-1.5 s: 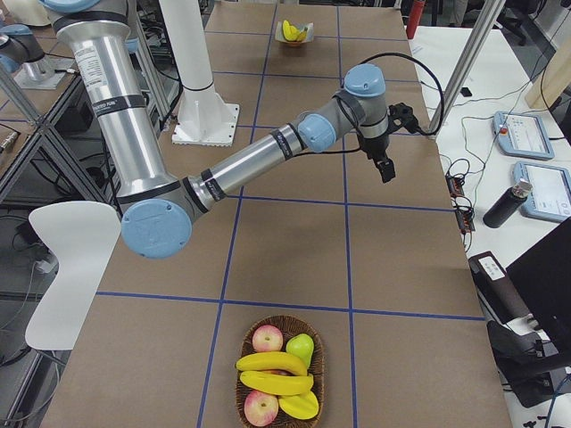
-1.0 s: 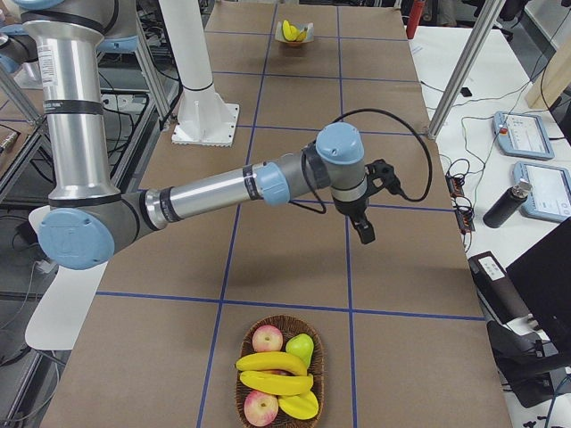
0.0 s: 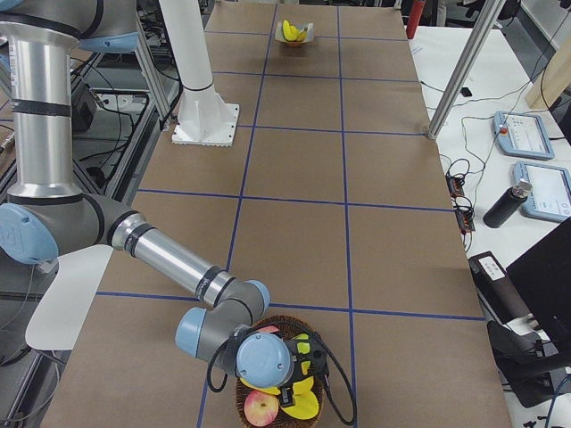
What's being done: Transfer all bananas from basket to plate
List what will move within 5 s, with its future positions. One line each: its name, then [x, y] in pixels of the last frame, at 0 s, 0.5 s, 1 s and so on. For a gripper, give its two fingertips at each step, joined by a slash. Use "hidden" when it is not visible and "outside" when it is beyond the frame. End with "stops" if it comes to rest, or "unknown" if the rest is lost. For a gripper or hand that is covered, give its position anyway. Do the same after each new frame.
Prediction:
straighter yellow banana: [277, 383] [277, 383] [277, 383] [277, 383] [277, 382] [280, 376] [283, 370] [307, 326] [341, 265] [368, 206] [371, 156]
robot's left gripper: [334, 2]/[328, 9] [333, 2]/[326, 9] [332, 2]/[325, 9] [331, 2]/[324, 9] [331, 2]/[324, 9] [330, 3]/[323, 9] [330, 3]/[323, 9] [330, 3]/[323, 9] [333, 3]/[327, 9] [344, 7]/[340, 13] [348, 13]/[345, 18]
robot's right gripper: [282, 351]/[289, 389] [273, 363]/[278, 400] [277, 373]/[279, 406] [282, 367]/[284, 396] [280, 370]/[282, 400] [281, 376]/[283, 395] [291, 368]/[294, 387] [319, 340]/[323, 358] [362, 273]/[365, 290] [372, 196]/[374, 210] [374, 151]/[375, 163]

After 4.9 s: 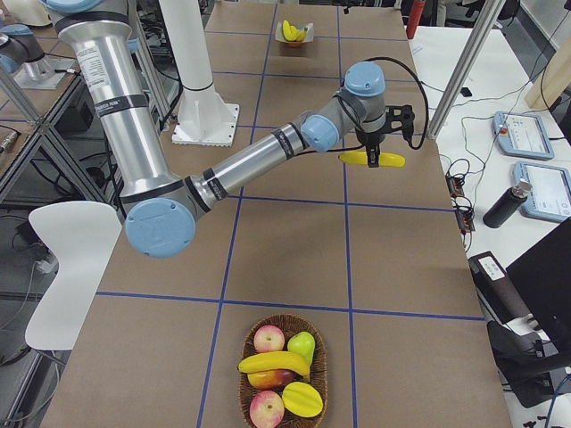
straighter yellow banana: [372, 159] [362, 132] [352, 106] [343, 84] [338, 75] [332, 66] [330, 63] [328, 62] [327, 61] [321, 49] [313, 34]
robot's left gripper: [348, 11]/[346, 17] [346, 30]/[344, 34] [337, 48]/[336, 49] [327, 58]/[323, 54] [315, 64]/[309, 59] [311, 64]/[305, 57] [308, 64]/[302, 57] [307, 65]/[304, 62] [307, 66]/[304, 63] [304, 62]/[301, 60] [299, 42]/[296, 41]
robot's right gripper: [375, 155]/[375, 167] [369, 125]/[369, 137] [355, 99]/[354, 109] [341, 79]/[340, 89] [334, 70]/[332, 80] [329, 61]/[327, 71] [327, 57]/[325, 67] [325, 55]/[324, 65] [325, 51]/[324, 65] [335, 50]/[334, 72] [349, 81]/[350, 103]

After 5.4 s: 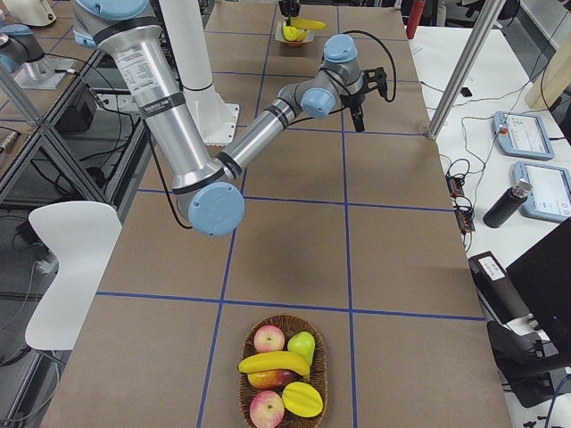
straighter yellow banana: [307, 23] [296, 18] [293, 18] [291, 20] [288, 24] [286, 28] stops
robot's left gripper: [293, 31]/[288, 30] [283, 21]/[278, 22] [284, 20]/[278, 21] [288, 18]/[282, 20] [288, 18]/[282, 20] [288, 19]/[282, 20] [295, 18]/[280, 21] [308, 24]/[293, 29] [324, 12]/[313, 17] outside/[326, 5] outside
robot's right gripper: [357, 107]/[361, 129] [360, 144]/[367, 167] [359, 180]/[370, 205] [362, 204]/[375, 230] [363, 208]/[376, 234] [364, 209]/[377, 236] [365, 208]/[377, 235] [362, 211]/[374, 238] [360, 214]/[371, 241] [340, 237]/[351, 265] [313, 290]/[325, 322]

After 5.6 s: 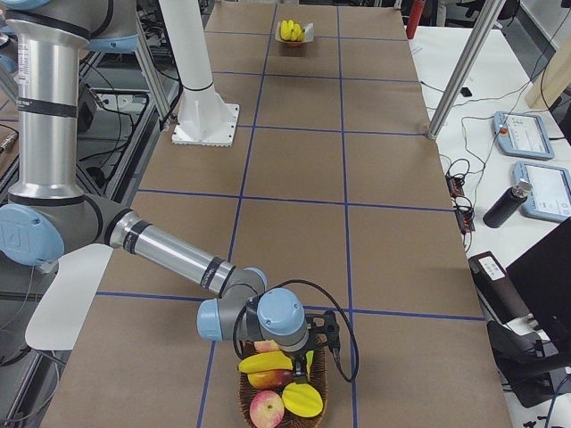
curved yellow banana: [276, 362] [276, 362] [277, 363] [278, 364] [285, 361] [305, 341] [339, 299] [359, 249] [357, 187] [354, 126] [340, 95]
robot's left gripper: outside outside outside outside outside outside outside [329, 8]/[323, 8] [328, 31]/[323, 28] [324, 53]/[319, 48] [317, 62]/[313, 56]
robot's right gripper: [300, 337]/[304, 372] [290, 343]/[292, 376] [285, 350]/[287, 378] [284, 356]/[286, 372] [292, 348]/[295, 364] [308, 336]/[311, 352] [344, 302]/[348, 317] [368, 235]/[371, 248] [365, 167]/[365, 179] [358, 117]/[355, 128] [344, 86]/[340, 96]

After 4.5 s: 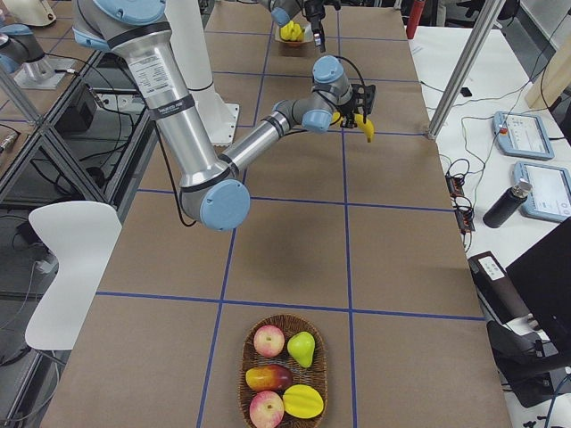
curved yellow banana: [354, 122] [339, 93] [331, 78] [328, 71] [325, 65] [325, 64] [322, 60] [316, 45] [310, 30] [304, 18] [299, 20]
robot's left gripper: [323, 54]/[319, 48] [317, 63]/[313, 56] [315, 65]/[310, 59] [313, 67]/[308, 60] [311, 68]/[308, 63] [310, 68]/[308, 65] [307, 66]/[305, 63] [302, 47]/[300, 45] [300, 28]/[299, 27] [292, 23]/[293, 22] [290, 21]/[291, 19]
robot's right gripper: [357, 115]/[355, 126] [343, 85]/[339, 94] [335, 69]/[331, 78] [332, 61]/[328, 71] [331, 58]/[326, 67] [331, 54]/[326, 66] [335, 47]/[330, 68] [346, 76]/[342, 97] [355, 100]/[353, 121] [367, 131]/[368, 155] [373, 146]/[377, 173]

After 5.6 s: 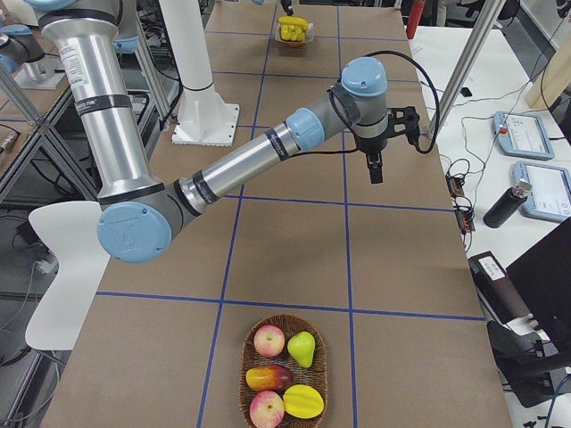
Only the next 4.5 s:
robot's left gripper: [290, 22]/[291, 18] [288, 22]/[289, 19] [293, 22]/[292, 19] [303, 17]/[299, 19] outside/[311, 4] outside outside stops
robot's right gripper: [373, 154]/[377, 182] [373, 155]/[377, 183] [368, 169]/[374, 197] [357, 195]/[365, 224] [349, 214]/[356, 245] [337, 229]/[341, 260] [316, 249]/[320, 279] [298, 263]/[303, 294] stops

